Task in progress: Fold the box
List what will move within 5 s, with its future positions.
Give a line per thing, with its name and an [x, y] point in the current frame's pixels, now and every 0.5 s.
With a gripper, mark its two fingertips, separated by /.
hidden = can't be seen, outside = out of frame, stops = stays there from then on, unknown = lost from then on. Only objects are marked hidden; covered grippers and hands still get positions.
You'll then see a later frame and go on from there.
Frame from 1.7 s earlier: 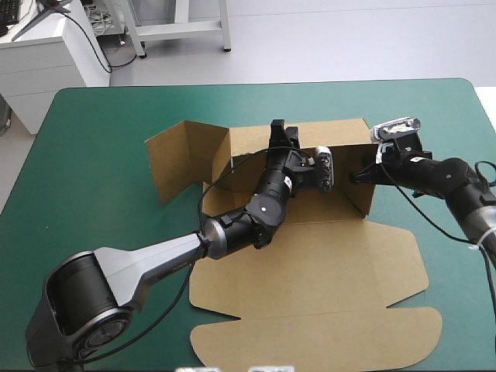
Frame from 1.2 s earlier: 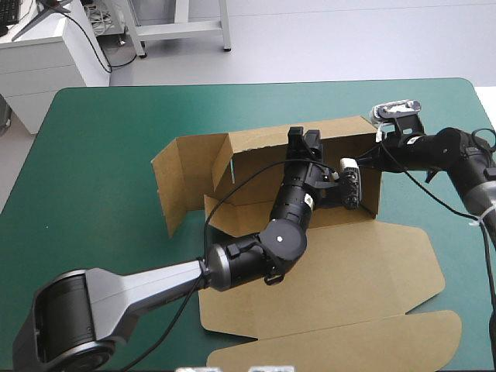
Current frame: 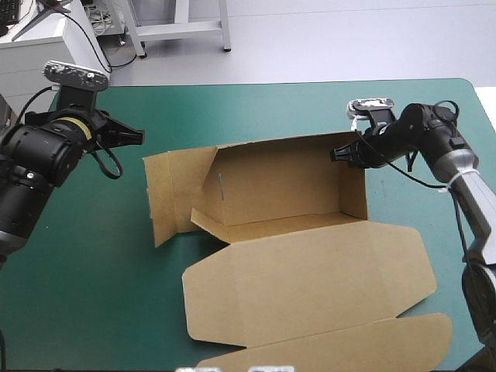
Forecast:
brown cardboard box: [298, 254] [290, 246] [287, 243] [287, 242] [291, 230] [301, 204] [306, 183] [296, 185] [288, 199] [283, 219] [262, 224]
left gripper: [109, 129]/[113, 130] [93, 142]/[97, 144] [89, 149]/[93, 150] [91, 151]/[95, 152] [92, 151]/[97, 153] [93, 151]/[98, 152] [102, 146]/[106, 148] [135, 132]/[138, 135] [169, 131]/[170, 135] [188, 148]/[188, 152] [187, 153]/[187, 157]
right gripper: [349, 164]/[357, 164] [345, 141]/[353, 142] [344, 133]/[360, 134] [340, 154]/[359, 154] [347, 161]/[358, 160] [371, 137]/[381, 137] [388, 119]/[397, 119] [379, 121]/[388, 121] [360, 130]/[370, 130] [340, 136]/[349, 136] [320, 137]/[329, 137]

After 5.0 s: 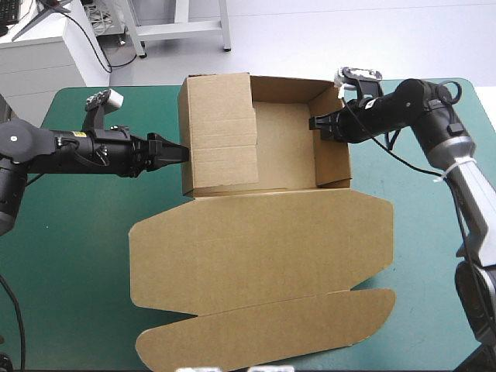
brown cardboard box: [263, 223] [244, 231] [224, 239] [204, 247] [214, 253] [261, 258] [263, 262] [260, 263] stops
left gripper: [188, 152]/[188, 157] [168, 161]/[165, 165] [148, 171]/[142, 173] [129, 181]/[119, 181] [138, 191]/[129, 191] [187, 198]/[180, 198] [196, 200]/[188, 200] [204, 199]/[197, 199] [217, 199]/[210, 198] [219, 189]/[212, 188] [212, 170]/[205, 170]
right gripper: [322, 136]/[331, 136] [303, 144]/[312, 144] [284, 152]/[294, 152] [266, 161]/[275, 161] [272, 170]/[281, 170] [314, 175]/[323, 175] [318, 187]/[326, 186] [317, 194]/[325, 193] [312, 196]/[321, 193] [308, 157]/[315, 156] [320, 129]/[328, 128]

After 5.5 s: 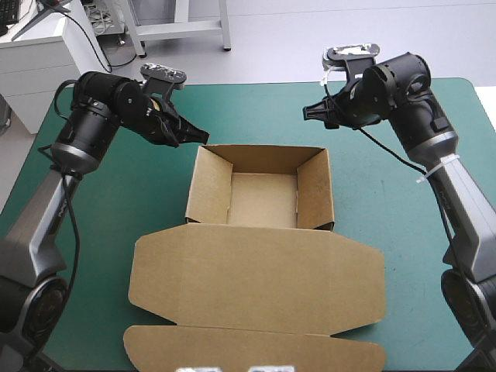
brown cardboard box: [257, 263] [257, 263] [257, 263] [257, 263] [264, 265] [313, 243] [393, 223] [415, 227] [418, 229] stops
left gripper: [184, 140]/[178, 139] [129, 166]/[124, 164] [126, 294]/[134, 328] [126, 322]/[136, 367] stops
right gripper: [326, 127]/[335, 127] [325, 165]/[351, 164] [314, 182]/[338, 182] [309, 191]/[332, 189] [318, 192]/[326, 191] [376, 171]/[384, 171] [467, 167]/[475, 168] outside outside outside [481, 203]/[490, 209]

